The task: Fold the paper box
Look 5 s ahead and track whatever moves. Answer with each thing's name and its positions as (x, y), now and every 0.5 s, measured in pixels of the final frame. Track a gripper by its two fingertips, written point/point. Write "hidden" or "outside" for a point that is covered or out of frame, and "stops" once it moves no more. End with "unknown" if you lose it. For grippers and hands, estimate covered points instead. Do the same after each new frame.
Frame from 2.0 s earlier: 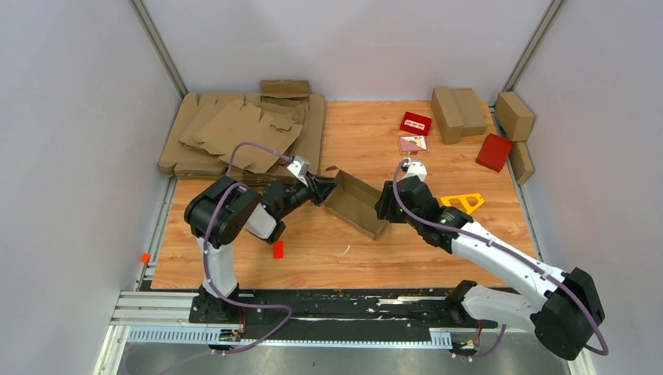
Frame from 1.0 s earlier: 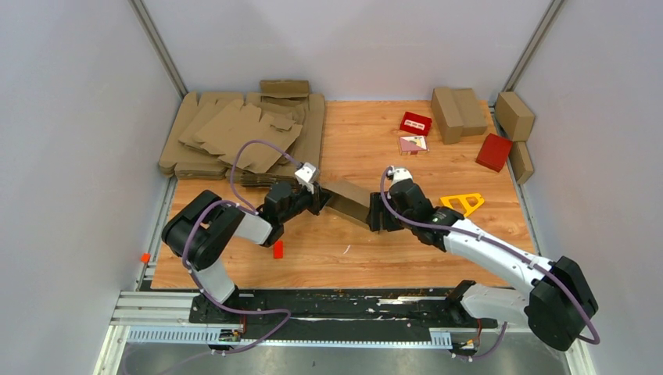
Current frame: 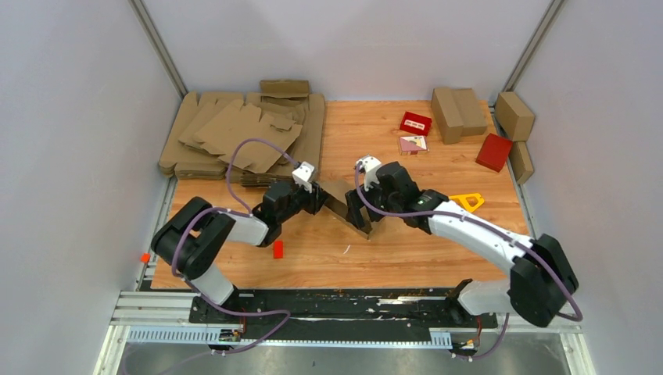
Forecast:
brown cardboard box: (347, 208) (347, 209) (348, 208) (348, 207) (344, 206) (345, 199) (371, 184) (363, 182) (350, 201) (344, 207) (342, 210)
robot's left gripper: (324, 190)/(330, 194) (299, 198)/(315, 205) (300, 207)/(315, 214) (307, 213)/(317, 218) (308, 214)/(317, 219) (310, 218)/(318, 222) (325, 206)/(333, 210) (339, 196)/(347, 199) (336, 209)/(344, 214) (324, 226)/(332, 233) (316, 215)/(330, 223)
robot's right gripper: (347, 218)/(368, 204) (341, 225)/(362, 211) (346, 210)/(371, 197) (368, 194)/(381, 193) (362, 197)/(367, 197) (366, 193)/(369, 193) (379, 196)/(384, 198) (370, 195)/(378, 197) (357, 211)/(367, 209) (354, 223)/(364, 219) (354, 221)/(365, 216)

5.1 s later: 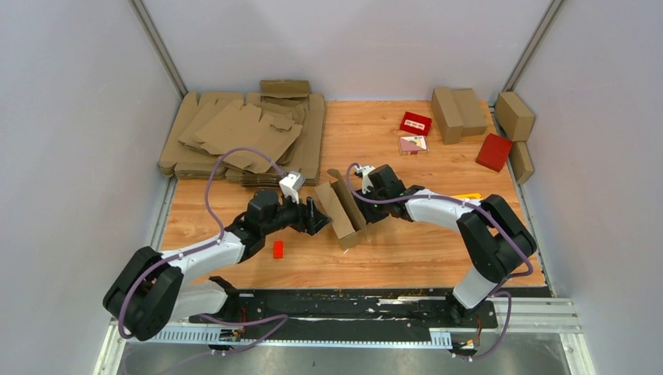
brown cardboard box: (342, 210) (343, 212) (345, 214) (347, 218) (350, 223) (351, 227) (351, 228) (351, 228) (353, 229) (353, 231) (361, 238)
robot's left gripper: (315, 211)/(331, 219) (325, 207)/(338, 213) (330, 208)/(342, 214) (336, 211)/(347, 218) (339, 217)/(350, 223) (338, 223)/(349, 229) (343, 227)/(353, 232) (345, 235)/(351, 239) (321, 229)/(330, 235) (314, 235)/(324, 240) (310, 231)/(322, 237)
robot's right gripper: (354, 220)/(366, 216) (356, 222)/(369, 217) (351, 217)/(366, 210) (358, 208)/(373, 204) (356, 207)/(370, 205) (348, 225)/(365, 220) (351, 235)/(375, 225) (350, 229)/(376, 222) (340, 224)/(370, 218) (335, 234)/(364, 226) (350, 237)/(365, 229)

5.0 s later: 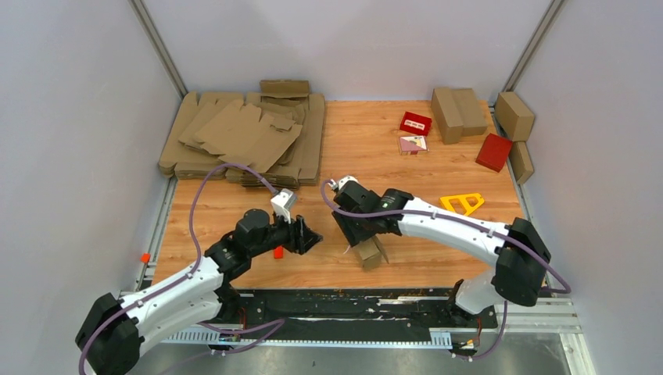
brown cardboard box: (362, 238) (360, 256) stops
robot's left gripper: (310, 230)/(321, 236) (306, 212)/(319, 218) (321, 222)/(331, 230) (322, 228)/(331, 234) (322, 227)/(331, 233) (316, 218)/(326, 226) (330, 217)/(334, 221) (335, 227)/(336, 228) (330, 228)/(330, 228) (329, 228)/(333, 234) (330, 221)/(336, 227)
robot's right gripper: (351, 238)/(365, 229) (355, 262)/(366, 248) (352, 263)/(366, 244) (347, 258)/(362, 240) (350, 259)/(363, 244) stops

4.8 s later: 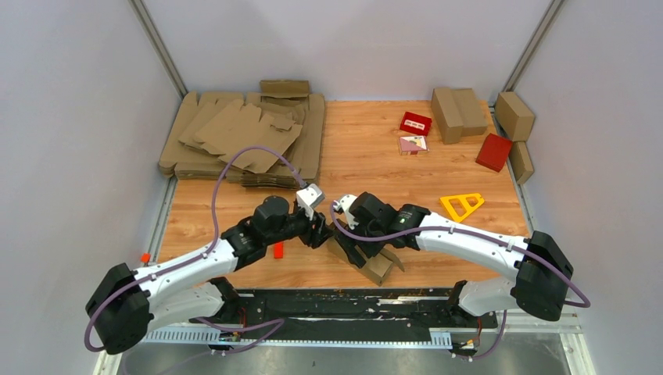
brown cardboard box: (363, 252) (363, 252) (363, 251) (363, 248) (363, 245) (364, 244) (365, 244) (366, 243) (363, 239) (354, 229) (350, 225)
robot's left gripper: (326, 220)/(336, 231) (336, 222)/(336, 222) (336, 225)/(336, 225) (334, 223)/(334, 223) (337, 216)/(337, 216) (335, 218)/(335, 218) (336, 219)/(336, 219) (337, 219)/(337, 219) (332, 223)/(332, 223) (324, 216)/(324, 216) (316, 206)/(316, 206)
robot's right gripper: (351, 261)/(367, 243) (351, 260)/(367, 243) (351, 260)/(367, 242) (352, 253)/(365, 241) (351, 246)/(366, 235) (351, 246)/(373, 229) (354, 245)/(371, 233) (353, 245)/(369, 234) (353, 246)/(373, 231) (346, 235)/(362, 223) (344, 223)/(368, 206)

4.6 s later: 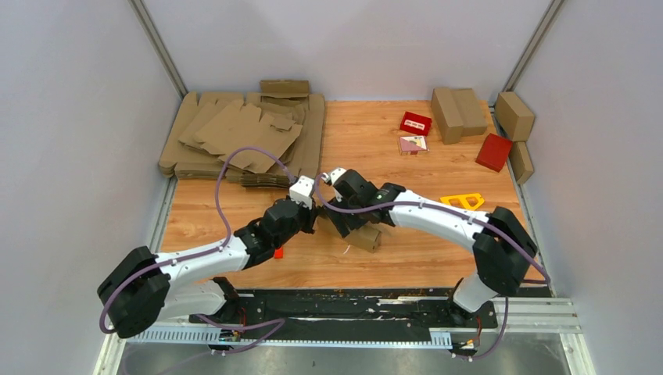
robot's right gripper: (340, 228)/(359, 213) (352, 225)/(378, 208) (379, 225)/(401, 217) (382, 215)/(390, 213) (382, 213)/(383, 213) (380, 215)/(381, 215) (380, 219)/(381, 219) (377, 216)/(379, 216) stops

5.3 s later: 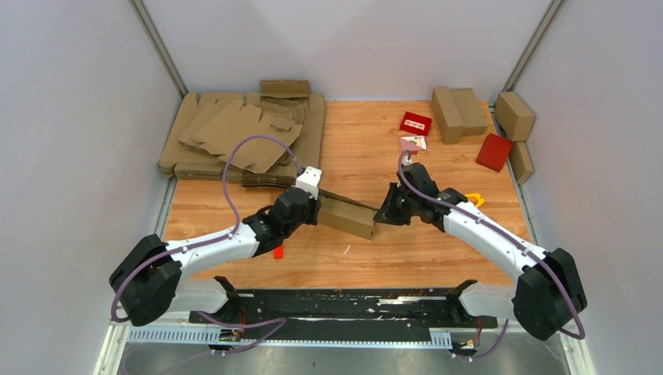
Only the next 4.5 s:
robot's right gripper: (375, 218)/(376, 219) (372, 221)/(388, 225) (366, 213)/(391, 211) (363, 210)/(369, 208) (360, 218)/(363, 217) (360, 218)/(364, 217) (360, 218)/(364, 217) (360, 218)/(364, 217) (360, 215)/(368, 212) (372, 224)/(372, 224)

